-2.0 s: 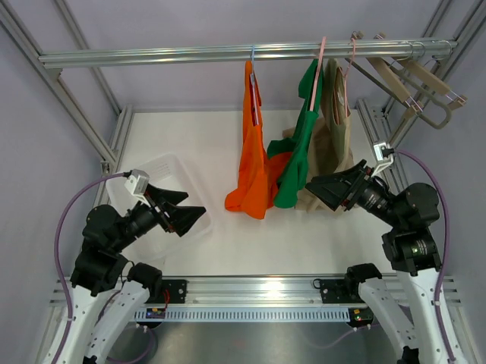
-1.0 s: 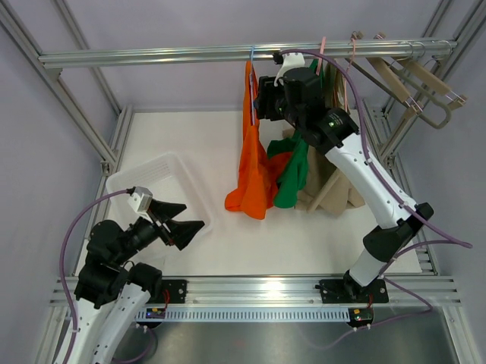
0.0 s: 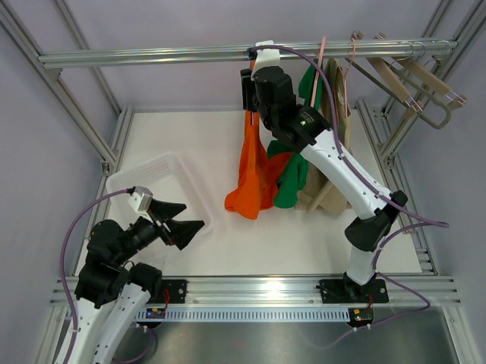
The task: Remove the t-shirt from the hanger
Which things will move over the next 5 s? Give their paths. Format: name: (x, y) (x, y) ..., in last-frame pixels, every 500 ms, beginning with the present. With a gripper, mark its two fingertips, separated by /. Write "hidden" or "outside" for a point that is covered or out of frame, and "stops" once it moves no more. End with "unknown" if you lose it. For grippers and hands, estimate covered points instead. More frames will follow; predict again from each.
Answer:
orange t-shirt: (254, 165) (256, 160) (261, 165) (252, 169) (248, 161) (246, 158) (250, 159) (252, 176) (246, 183) (231, 174) (149, 114)
blue wire hanger: (252, 91) (257, 94) (268, 113) (251, 130) (242, 127) (243, 126) (264, 122) (323, 175) (316, 190) (326, 196) (335, 197)
robot's left gripper: (186, 205)/(203, 221) (187, 206)/(204, 221) (196, 202)/(211, 213) (236, 213)/(248, 232) (246, 215)/(266, 236) (264, 235)/(264, 235) (261, 256)/(261, 256) (225, 187)/(225, 187) (223, 153)/(247, 169) (230, 154)/(231, 155) (105, 46)/(106, 46)
robot's right gripper: (246, 90)/(259, 88) (256, 88)/(256, 88) (269, 87)/(269, 87) (248, 120)/(248, 120) (235, 112)/(235, 112) (237, 104)/(237, 104) (251, 87)/(251, 87) (310, 145)/(310, 145) (301, 168)/(301, 168) (318, 177)/(318, 177) (333, 180)/(333, 180)

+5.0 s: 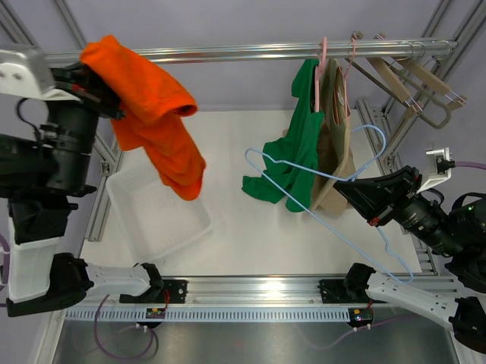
orange t-shirt: (149, 110) (156, 173) (146, 143) (154, 166) (164, 206) (170, 217) stops
blue wire hanger: (336, 197) (315, 197) (299, 197) (290, 193) (267, 168) (229, 135) (201, 110) (201, 103) (200, 106) (195, 106) (200, 106)
robot's left gripper: (114, 49)/(116, 49) (144, 112)/(146, 112) (106, 85)/(107, 85) (127, 133)/(128, 133) (139, 184)/(142, 184) (134, 201)/(165, 194) (158, 201)/(184, 204) (169, 201)/(193, 209) (169, 201)/(193, 209) (172, 200)/(195, 209) (181, 199)/(203, 210)
robot's right gripper: (333, 180)/(333, 180) (304, 181)/(304, 181) (282, 182)/(282, 182) (281, 182)/(281, 182) (256, 149)/(256, 149) (213, 118)/(213, 118) (188, 89)/(188, 89) (192, 83)/(192, 83) (182, 93)/(192, 90) (233, 105)/(242, 102) (310, 93)/(326, 93)

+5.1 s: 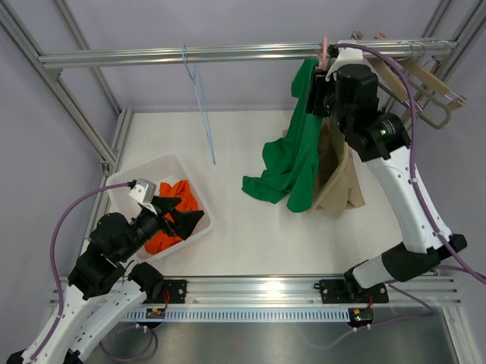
blue wire hanger: (200, 106) (190, 106) (200, 106) (192, 106) (197, 106) (195, 106) (190, 106) (199, 106) (194, 106) stops
green t-shirt: (292, 152) (292, 152) (298, 146) (302, 137) (290, 161) (265, 154) (262, 149) (262, 152) (258, 156) (263, 156) (281, 152)
thick pink plastic hanger: (318, 82) (318, 82) (320, 83) (324, 87) (303, 133) (276, 132) (272, 129) (275, 127) (263, 120) (290, 131) (340, 175)
robot's left gripper: (181, 199)/(203, 211) (183, 199)/(204, 211) (184, 199)/(205, 211) (184, 199)/(205, 212) (194, 200)/(213, 213) (235, 212)/(253, 235) (263, 213)/(286, 236) (277, 221)/(277, 221) (267, 250)/(267, 250) (268, 244)/(268, 244) (246, 165)/(246, 165)
robot's right gripper: (308, 95)/(324, 94) (315, 89)/(325, 89) (318, 91)/(319, 91) (327, 87)/(327, 87) (295, 132)/(295, 132) (271, 126)/(271, 126) (264, 126)/(264, 126) (269, 128)/(269, 127) (255, 103)/(255, 103) (284, 118)/(285, 118) (335, 170)/(335, 170)

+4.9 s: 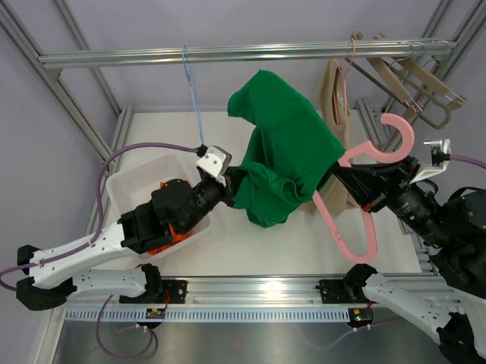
green t-shirt: (283, 148) (273, 178) (273, 177) (247, 174) (191, 184) (160, 167) (144, 185) (156, 200) (155, 205) (151, 206) (150, 206)
thick pink plastic hanger: (340, 171) (340, 201) (349, 211) (360, 218) (349, 210) (326, 200) (319, 195) (300, 171) (264, 120) (241, 99) (235, 93)
robot's left gripper: (247, 169)/(247, 169) (240, 142)/(259, 155) (249, 149)/(249, 149) (184, 126)/(184, 126) (142, 127)/(142, 127) (95, 106)/(96, 106) (136, 144)/(136, 144) (133, 172)/(133, 172) (133, 193)/(149, 188) (121, 189)/(150, 178) (129, 187)/(158, 180)
robot's right gripper: (333, 164)/(333, 163) (327, 199)/(327, 198) (336, 207)/(336, 207) (379, 220)/(379, 220) (364, 209)/(364, 209) (328, 194)/(328, 194) (326, 193)/(326, 193) (300, 162)/(300, 162) (257, 110)/(258, 110) (233, 90)/(233, 90) (232, 84)/(233, 84)

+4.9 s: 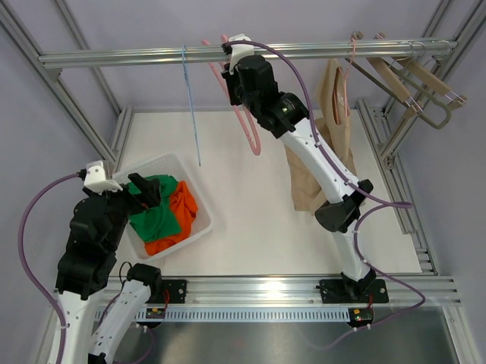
beige t-shirt: (327, 154) (327, 154) (327, 154) (327, 154) (327, 154) (324, 151) (317, 160) (313, 168) (313, 166) (312, 163) (309, 172)
pink wire hanger: (344, 93) (344, 93) (344, 93) (344, 93) (344, 93) (341, 92) (328, 123) (323, 146) (331, 143) (331, 133) (318, 108)
robot's left gripper: (128, 185)/(157, 179) (156, 187)/(181, 189) (177, 198)/(196, 210) (191, 215)/(205, 233) (199, 227)/(211, 246) (200, 228)/(211, 247) (203, 220)/(214, 238) (248, 232)/(260, 260) (292, 221)/(313, 247) (300, 247)/(301, 247) (293, 259)/(294, 259)
robot's right gripper: (231, 85)/(231, 85) (232, 89)/(237, 87) (262, 97)/(277, 93) (339, 87)/(356, 88) (340, 88)/(346, 88) (342, 78)/(342, 78) (332, 113)/(332, 113) (324, 138)/(324, 138) (335, 127)/(335, 127) (333, 119)/(333, 119) (311, 88)/(311, 88)

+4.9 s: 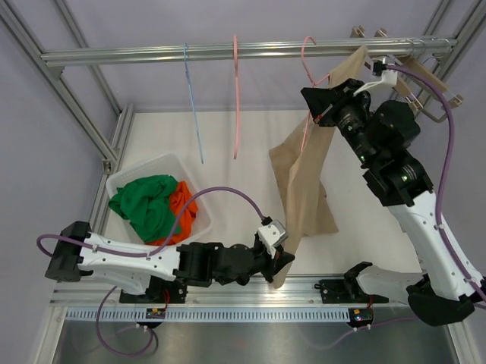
beige t-shirt: (309, 170) (306, 190) (311, 176) (311, 196) (311, 210) (291, 202) (205, 173) (167, 176) (160, 190) (161, 202) (162, 206)
pink wire hanger: (317, 104) (318, 133) (341, 164) (349, 208) (357, 243) (366, 250) (375, 248) (360, 232) (340, 214) (321, 182) (297, 137)
robot's left gripper: (293, 258)/(294, 258) (297, 281)/(297, 281) (274, 250)/(274, 250) (277, 190)/(283, 196) (325, 190)/(326, 191) (282, 183)/(282, 184) (170, 121)/(170, 121) (115, 109)/(115, 109) (143, 154)/(143, 154) (144, 185)/(145, 185) (139, 201)/(167, 195)
robot's right gripper: (308, 88)/(308, 88) (316, 107)/(316, 107) (332, 150)/(332, 150) (357, 228)/(357, 228) (356, 245)/(356, 245) (372, 264)/(372, 264) (386, 264)/(386, 264) (363, 242)/(363, 242) (334, 211)/(334, 211) (320, 176)/(320, 176) (285, 119)/(285, 119)

